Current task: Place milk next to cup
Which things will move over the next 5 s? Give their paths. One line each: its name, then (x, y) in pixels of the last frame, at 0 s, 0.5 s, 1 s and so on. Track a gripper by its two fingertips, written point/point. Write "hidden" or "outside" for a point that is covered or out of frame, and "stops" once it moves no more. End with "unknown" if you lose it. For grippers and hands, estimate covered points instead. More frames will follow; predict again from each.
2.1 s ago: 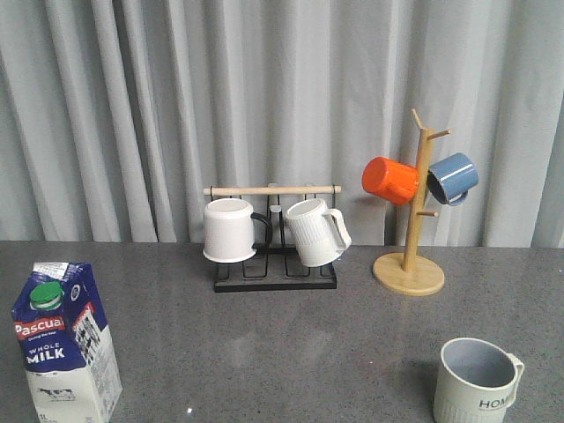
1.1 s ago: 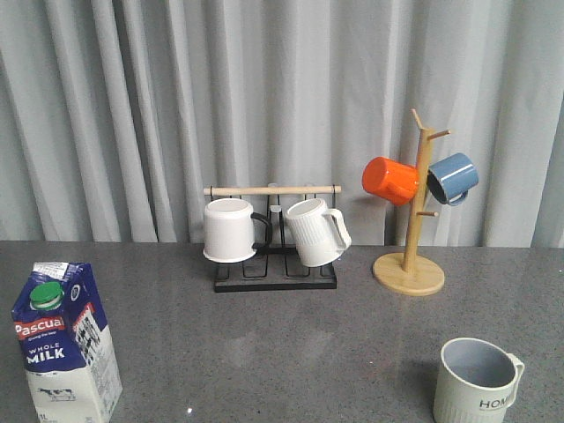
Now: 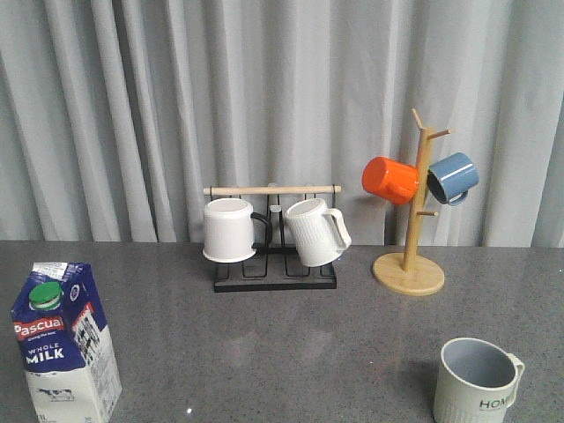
white HOME mug: (477, 384) (477, 384) (477, 384) (477, 384) (477, 384) (477, 384) (471, 381) (452, 369) (403, 344) (301, 341) (300, 367)
robot's right gripper: outside outside outside outside (547, 392)/outside (519, 382)/(547, 374) (492, 380)/(516, 373) (483, 361)/(485, 360) (419, 317)/(420, 316) (330, 329)/(331, 329) (332, 352)/(334, 352)

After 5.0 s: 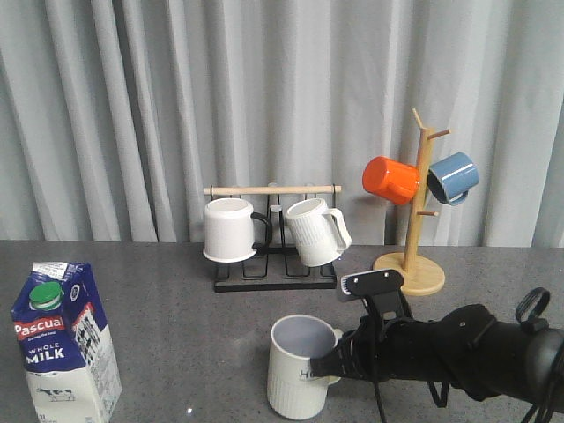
white HOME mug: (300, 367) (291, 374) (283, 376) stops
blue and white milk carton: (68, 346) (68, 346) (68, 346) (68, 346) (68, 346) (68, 346) (68, 346) (68, 346) (68, 346) (71, 345) (91, 340)
robot's left gripper: outside outside outside outside outside outside outside/(49, 236) (14, 270)/(66, 268) (35, 301)/(83, 299) (50, 313)/(82, 311) (79, 276)/(106, 272)
robot's right gripper: (332, 352)/(334, 351) (318, 365)/(335, 360) (319, 354)/(339, 345) outside/(404, 421) outside outside stops

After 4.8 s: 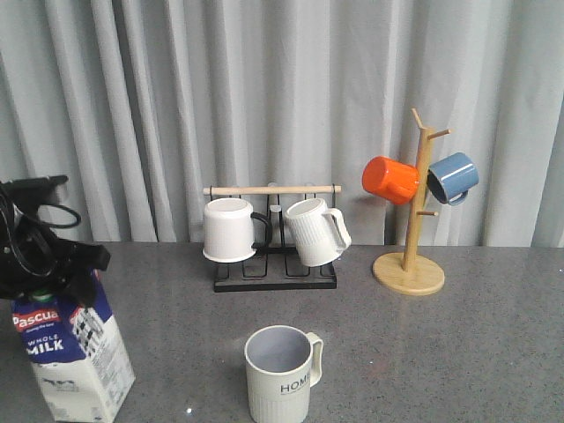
blue and white milk carton: (74, 344) (124, 333) (174, 322) (197, 330) (203, 333) (210, 334) stops
robot's left gripper: (59, 304)/(88, 301) (144, 217)/(168, 211) (163, 254)/(190, 254) (190, 289)/(216, 290) (192, 292)/(217, 294) (189, 292)/(228, 294) (179, 264)/(221, 265) (116, 155)/(138, 156) outside outside outside

